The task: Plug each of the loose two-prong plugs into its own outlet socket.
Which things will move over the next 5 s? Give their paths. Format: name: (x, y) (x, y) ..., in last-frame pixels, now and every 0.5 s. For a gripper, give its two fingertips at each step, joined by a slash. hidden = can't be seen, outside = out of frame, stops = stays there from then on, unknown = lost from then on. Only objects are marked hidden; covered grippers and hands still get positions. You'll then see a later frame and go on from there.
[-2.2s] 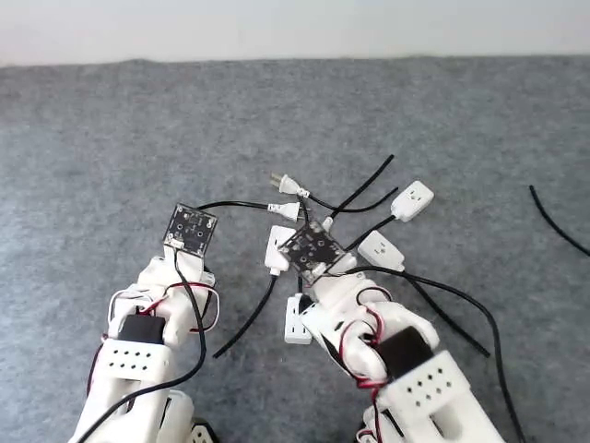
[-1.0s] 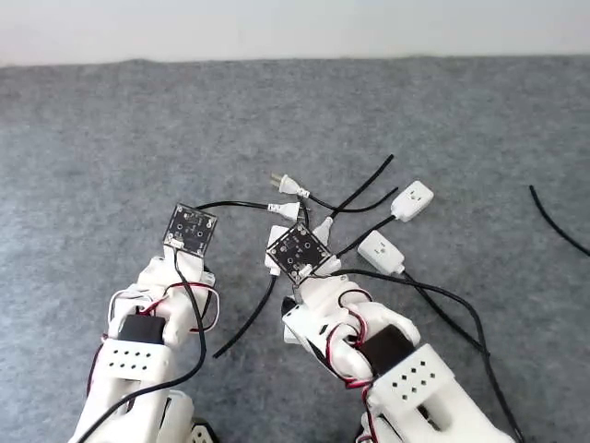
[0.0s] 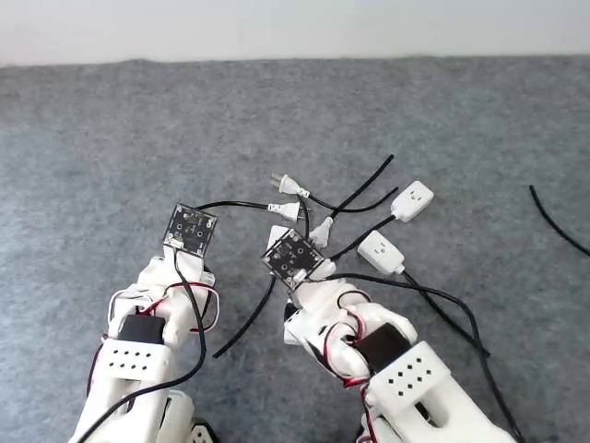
white outlet socket with black cord: (300, 284) (300, 287) (299, 287) (303, 286) (302, 284) (297, 282) (279, 305) (287, 284) (391, 231) hidden hidden
left gripper: (192, 274)/(205, 278) (192, 274)/(205, 278) (192, 274)/(205, 278) (192, 274)/(205, 278) (192, 274)/(205, 278) (192, 274)/(205, 278) (192, 274)/(205, 278) (192, 274)/(205, 278) (191, 269)/(205, 271) (191, 265)/(205, 267) (191, 262)/(214, 265)
right gripper: (312, 291)/(287, 309) (311, 299)/(286, 315) (308, 309)/(285, 318) (314, 307)/(291, 315) (315, 307)/(292, 315) (312, 307)/(290, 316) (309, 317)/(292, 332) (320, 307)/(301, 319) (412, 269)/(390, 273) outside outside

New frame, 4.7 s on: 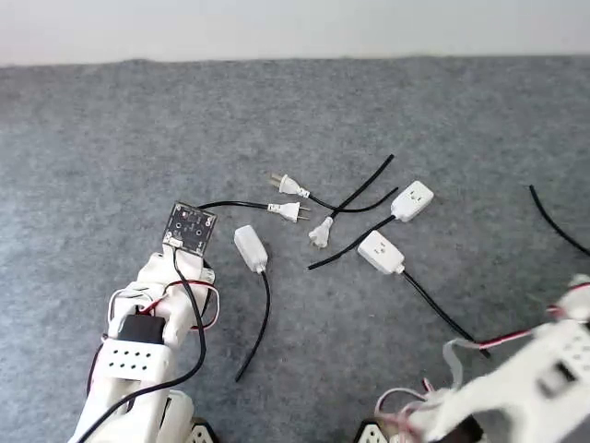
white outlet socket with black cord: (255, 288) (255, 288) (255, 288) (255, 288) (255, 288) (254, 289) (239, 298) (223, 308) (223, 304) (216, 296) (208, 288)
left gripper: (191, 265)/(205, 267) (191, 259)/(219, 263) (181, 258)/(213, 260) (191, 254)/(223, 254) (225, 246)/(257, 250) (247, 248)/(277, 255) (224, 258)/(254, 263) (199, 267)/(227, 269) (201, 266)/(228, 269) (210, 260)/(234, 264) (219, 255)/(241, 259)
right gripper: outside outside outside outside (489, 310)/(472, 308) (468, 316)/(454, 315) stops

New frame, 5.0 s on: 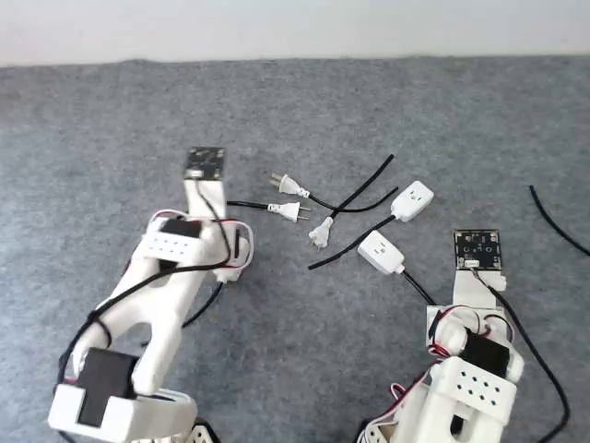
white outlet socket with black cord: (208, 288) (203, 262) (210, 253) (211, 258) (212, 264) (213, 269) hidden (261, 319) (261, 319) (261, 319) hidden
left gripper: (219, 255)/(241, 259) (235, 252)/(251, 269) (244, 268)/(236, 293) (245, 266)/(238, 292) (246, 265)/(240, 291) (246, 264)/(242, 291) (281, 293)/(292, 328) (284, 291)/(311, 326) (284, 286)/(311, 314) (281, 282)/(300, 301) (283, 286)/(301, 308)

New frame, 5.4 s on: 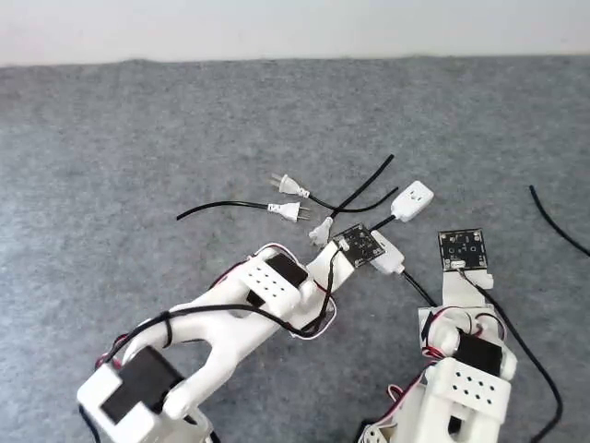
white outlet socket with black cord: hidden hidden hidden hidden (240, 306) (233, 301) (231, 300) hidden (230, 300) (216, 290) (202, 279)
left gripper: (284, 289)/(301, 314) (270, 277)/(289, 301) (266, 274)/(285, 296) (261, 270)/(281, 291) (260, 275)/(279, 299) (253, 270)/(272, 292) (254, 260)/(274, 279) (274, 282)/(295, 306) (252, 268)/(270, 288) (239, 256)/(258, 276) (226, 244)/(246, 264)
right gripper: (462, 315)/(448, 316) (461, 313)/(447, 313) (458, 304)/(444, 304) (454, 296)/(441, 295) (442, 263)/(428, 262) (416, 241)/(403, 240) (404, 240)/(390, 239) (404, 240)/(390, 239) (404, 240)/(390, 239) (403, 243)/(390, 242) (403, 245)/(389, 245)

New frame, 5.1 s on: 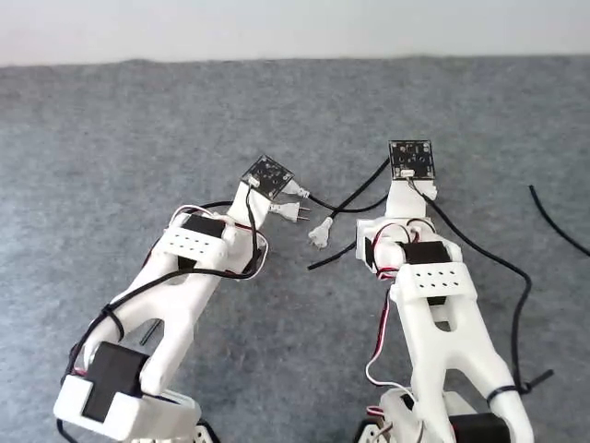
white two-prong plug with black cord: (344, 206) (344, 206) (344, 206) (344, 206) (344, 206) (344, 206) (343, 210) (340, 233) (354, 262) (364, 269) (366, 271)
right gripper: (403, 246)/(389, 246) (381, 242)/(367, 240) (361, 234)/(347, 233) (353, 233)/(335, 230) (344, 231)/(323, 228) (340, 229)/(318, 226) (337, 231)/(316, 228) (343, 252)/(325, 253) (370, 281)/(358, 287) (382, 291)/(370, 297) (388, 295)/(374, 303)

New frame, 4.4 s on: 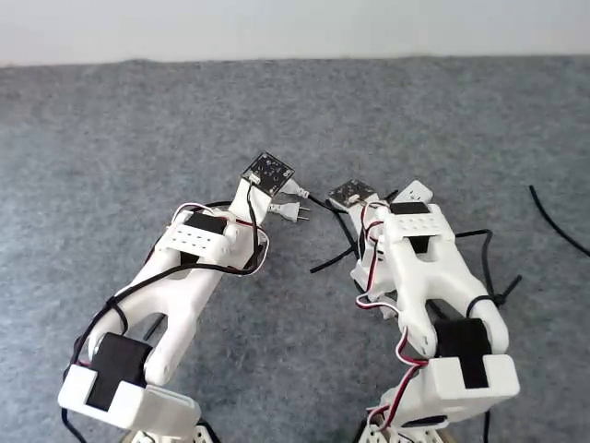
white two-prong plug with black cord: (363, 269) (366, 271) (367, 272) (367, 271) (366, 270) (364, 269) (364, 268) (363, 268) (360, 264) (347, 262) (341, 264)
right gripper: (381, 290)/(369, 296) (387, 294)/(373, 302) (391, 301)/(375, 313) (391, 301)/(373, 314) (388, 296)/(371, 307) (385, 290)/(368, 300) (381, 290)/(366, 300) (380, 289)/(367, 298) (377, 286)/(365, 293) (363, 286)/(351, 293) (357, 290)/(346, 297)

